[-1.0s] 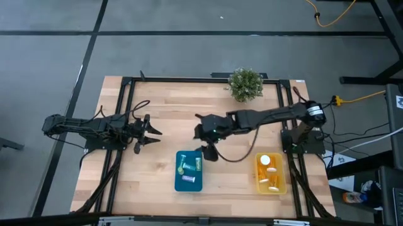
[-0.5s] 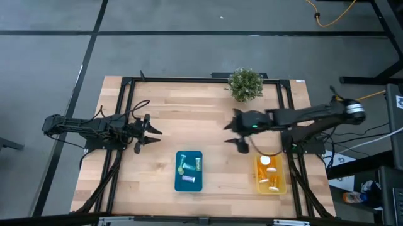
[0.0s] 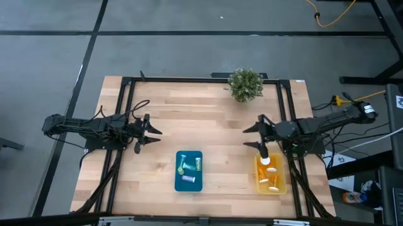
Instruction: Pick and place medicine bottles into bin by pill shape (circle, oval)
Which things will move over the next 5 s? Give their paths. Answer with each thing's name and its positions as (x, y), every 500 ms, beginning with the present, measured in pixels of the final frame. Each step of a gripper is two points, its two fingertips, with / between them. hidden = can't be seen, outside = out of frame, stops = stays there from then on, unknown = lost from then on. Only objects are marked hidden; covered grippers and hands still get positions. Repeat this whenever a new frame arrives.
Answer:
robot's right gripper: (243, 144)/(242, 133) (248, 132)/(249, 121) stops

